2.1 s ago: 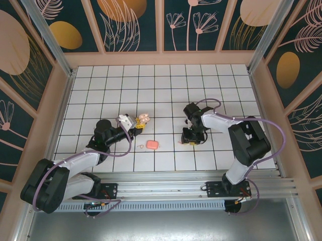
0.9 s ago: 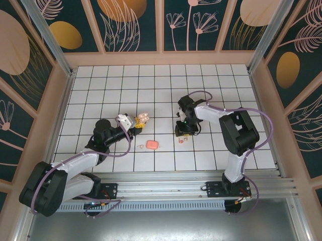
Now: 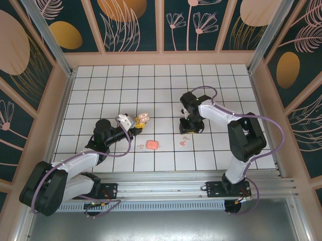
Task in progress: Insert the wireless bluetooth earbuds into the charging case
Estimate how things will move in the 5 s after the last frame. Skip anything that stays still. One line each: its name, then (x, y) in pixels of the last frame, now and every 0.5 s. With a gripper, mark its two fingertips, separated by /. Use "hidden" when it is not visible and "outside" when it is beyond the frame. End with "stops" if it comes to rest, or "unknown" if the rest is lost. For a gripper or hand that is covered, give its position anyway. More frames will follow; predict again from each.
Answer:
pale pink earbud: (186, 139) (185, 140) (185, 140) (187, 142) (189, 144) (190, 144) (190, 144) (190, 144) hidden (190, 145) (190, 145)
robot's right gripper: (184, 134)/(190, 133) (184, 138)/(190, 137) (185, 138)/(190, 137) (186, 144)/(193, 143) (184, 137)/(191, 136) (186, 131)/(193, 130) (187, 139)/(193, 138) (186, 141)/(193, 141) (185, 147)/(191, 147) (187, 143)/(193, 142) (187, 143)/(193, 143)

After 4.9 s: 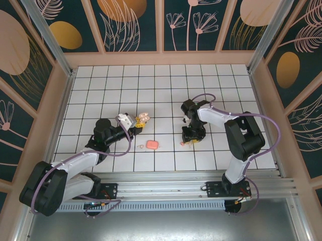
open pale pink charging case: (144, 117) (144, 117) (144, 117) (145, 114) (146, 111) (147, 107) stops
pale pink earbud: (190, 145) (190, 145) (190, 144) (180, 129) (170, 114) (160, 99) (155, 103) (151, 104) stops
robot's left gripper: (142, 121)/(144, 123) (142, 121)/(144, 123) (142, 121)/(144, 123) (143, 119)/(145, 122) (146, 114)/(147, 117) (147, 111)/(148, 114) stops
robot's right gripper: (187, 143)/(193, 142) (189, 145)/(194, 145) (189, 143)/(193, 142) (184, 127)/(188, 127) (171, 102)/(174, 102) (160, 100)/(163, 98) (155, 104)/(157, 101) (152, 104)/(154, 102) stops

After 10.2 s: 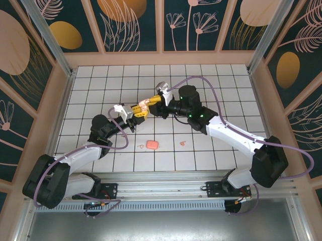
robot's right gripper: (147, 105)/(150, 101) (148, 106)/(153, 98) (154, 101)/(157, 96) (150, 100)/(153, 96) (149, 106)/(152, 104) (148, 107)/(150, 105) (148, 107)/(150, 105) (148, 106)/(151, 104) (146, 107)/(149, 105) stops

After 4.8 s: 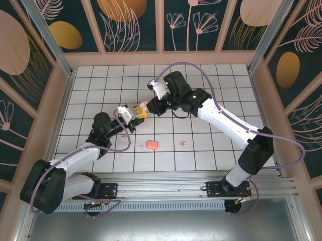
open pale pink charging case: (145, 107) (145, 106) (146, 105) (150, 111) (154, 116) (157, 118) (157, 118) (158, 117) (158, 116) (157, 118) (156, 119)
pale pink earbud: (146, 107) (148, 106) (149, 106) (153, 111) hidden hidden hidden (162, 118) (163, 118) (172, 123) (175, 123)
robot's left gripper: (145, 110)/(147, 112) (146, 110)/(147, 112) (145, 109)/(147, 112) (148, 113)/(149, 115) (154, 119)/(155, 122) (156, 120)/(157, 123) (157, 120)/(158, 123) (157, 120)/(158, 123) (157, 119)/(158, 121) (155, 121)/(156, 124) (154, 122)/(156, 125)
robot's right gripper: (147, 107)/(148, 106) (150, 108)/(151, 107) (152, 107)/(155, 104) (162, 107)/(167, 106) (167, 116)/(172, 117) (162, 120)/(167, 121) (160, 118)/(165, 118) (161, 117)/(163, 117) (165, 118)/(167, 118) (174, 122)/(176, 123) (181, 128)/(185, 129)

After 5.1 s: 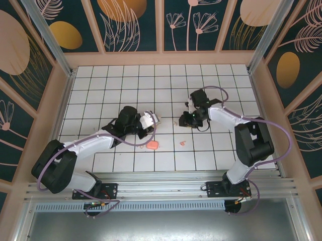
pale pink earbud: (175, 123) (175, 123) hidden hidden hidden (176, 126) (176, 126) (176, 127) (176, 126) (171, 120) (167, 115)
robot's left gripper: (154, 123)/(155, 125) (151, 125)/(153, 127) (151, 124)/(152, 127) (151, 124)/(152, 127) (151, 124)/(152, 127) (151, 124)/(152, 127) (151, 124)/(152, 127) (151, 124)/(152, 127) (151, 124)/(153, 126) (157, 121)/(158, 123) (158, 117)/(160, 120)
robot's right gripper: (181, 125)/(185, 126) (169, 117)/(174, 116) (169, 121)/(173, 120) (172, 126)/(177, 125) (174, 128)/(180, 127) (173, 123)/(179, 122) (173, 126)/(178, 125) (173, 127)/(178, 126) (174, 125)/(177, 125) (169, 105)/(172, 104) (168, 107)/(170, 105)

